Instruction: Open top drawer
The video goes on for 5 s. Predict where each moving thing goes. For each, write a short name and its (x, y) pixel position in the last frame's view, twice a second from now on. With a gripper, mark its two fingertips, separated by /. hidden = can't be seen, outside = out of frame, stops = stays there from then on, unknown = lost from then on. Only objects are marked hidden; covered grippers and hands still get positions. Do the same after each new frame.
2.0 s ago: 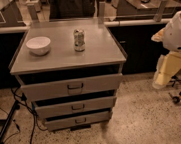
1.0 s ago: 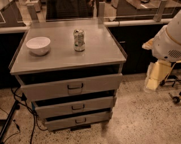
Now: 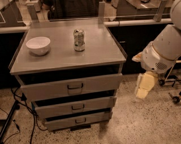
robot gripper with yellow fingers: (138, 100)/(132, 59) (121, 105)/(115, 66) (107, 109)/(102, 73) (105, 110)/(101, 74) (98, 110)/(95, 76) (95, 106)/(93, 74) (94, 103)/(93, 74) (98, 99)/(98, 71) (99, 96)/(99, 70) (99, 96)/(99, 71) (98, 99)/(98, 74)

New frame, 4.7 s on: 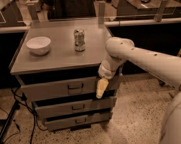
grey drawer with metal handle: (72, 87) (72, 87) (72, 88) (72, 89) (72, 90) (72, 91) (72, 95) (72, 96) (72, 98) stops
robot gripper with yellow fingers: (99, 97)/(98, 72) (97, 100)/(98, 75) (96, 99)/(97, 78) (96, 94)/(97, 81) (96, 89)/(96, 84) (96, 90)/(97, 85) (97, 91)/(97, 87) (97, 92)/(97, 88) (98, 95)/(97, 90) (98, 95)/(97, 90) (98, 98)/(97, 87)

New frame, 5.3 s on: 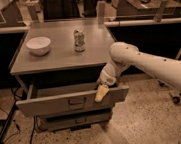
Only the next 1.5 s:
robot gripper with yellow fingers: (97, 101)/(97, 83) (99, 105)/(99, 77) (102, 111)/(101, 82) (104, 117)/(103, 87)

